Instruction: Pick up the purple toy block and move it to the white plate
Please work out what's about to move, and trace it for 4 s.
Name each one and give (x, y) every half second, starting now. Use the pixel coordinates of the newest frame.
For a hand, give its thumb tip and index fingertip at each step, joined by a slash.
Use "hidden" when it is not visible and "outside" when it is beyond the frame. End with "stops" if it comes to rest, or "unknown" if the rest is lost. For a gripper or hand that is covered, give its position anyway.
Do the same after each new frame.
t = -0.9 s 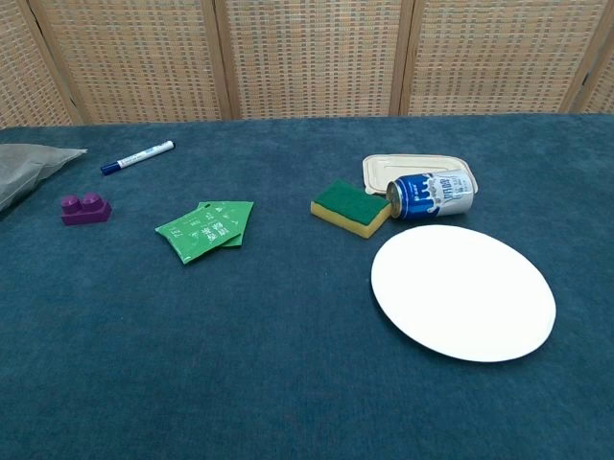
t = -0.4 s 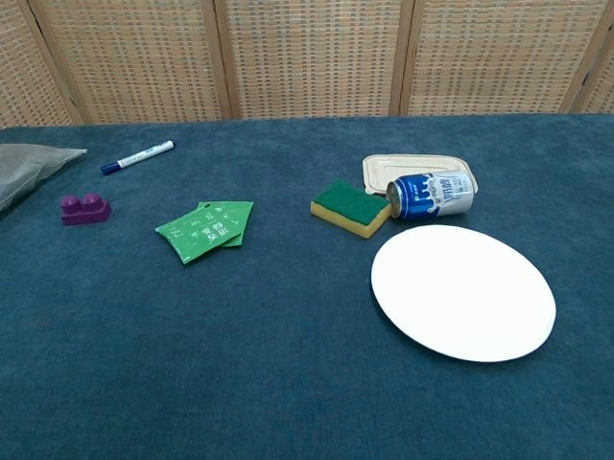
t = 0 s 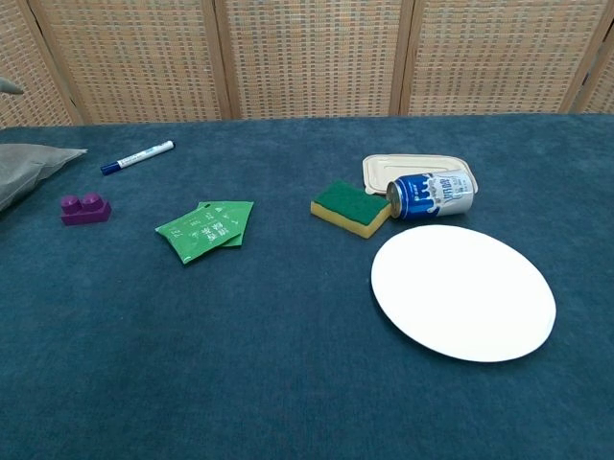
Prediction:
purple toy block: (85, 210) (85, 210) (85, 210) (93, 204) (145, 185) (238, 218) (288, 256) (334, 288) (341, 288)
silver five-fingered robot hand: (0, 153)/(23, 92) (57, 215)/(90, 168) (83, 216)/(104, 188) (95, 212)/(107, 191) (144, 193)/(159, 170) (232, 230)/(258, 208) (278, 266)/(307, 252) (325, 300)/(351, 284) (316, 301)/(423, 237)

